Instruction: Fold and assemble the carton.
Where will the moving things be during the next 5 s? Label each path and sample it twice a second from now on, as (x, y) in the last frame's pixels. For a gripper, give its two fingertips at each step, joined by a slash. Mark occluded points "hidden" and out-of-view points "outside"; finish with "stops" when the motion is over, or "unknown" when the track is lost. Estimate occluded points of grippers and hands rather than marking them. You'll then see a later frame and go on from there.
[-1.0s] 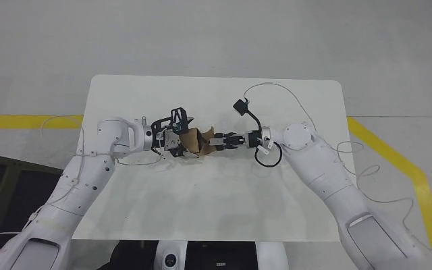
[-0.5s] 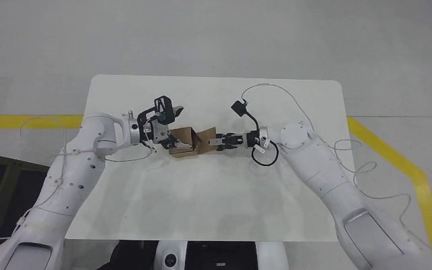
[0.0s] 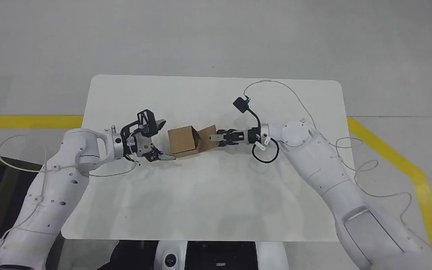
robot's left gripper: (164, 122)/(175, 160) (169, 124)/(179, 161) (177, 124)/(186, 161) stops
robot's right gripper: (210, 138)/(216, 138) (212, 137)/(217, 137) (209, 138)/(213, 139) (213, 135)/(219, 136) (210, 141)/(216, 142) (203, 140)/(208, 140) (201, 142)/(204, 142) (200, 141)/(204, 141) (198, 143)/(201, 142) (192, 144)/(197, 143) (196, 142)/(201, 141)

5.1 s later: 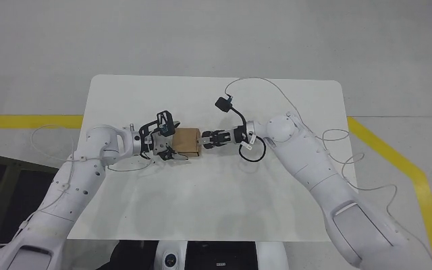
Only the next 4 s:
robot's left gripper: (178, 124)/(187, 160) (179, 123)/(188, 160) (177, 120)/(186, 157) (168, 113)/(178, 148) (153, 84)/(174, 113) (135, 62)/(159, 87) stops
robot's right gripper: (197, 142)/(202, 141) (198, 147)/(198, 147) (200, 142)/(201, 142) (212, 137)/(216, 128) (248, 121)/(255, 97) (275, 104)/(305, 78) (285, 99)/(323, 74) stops

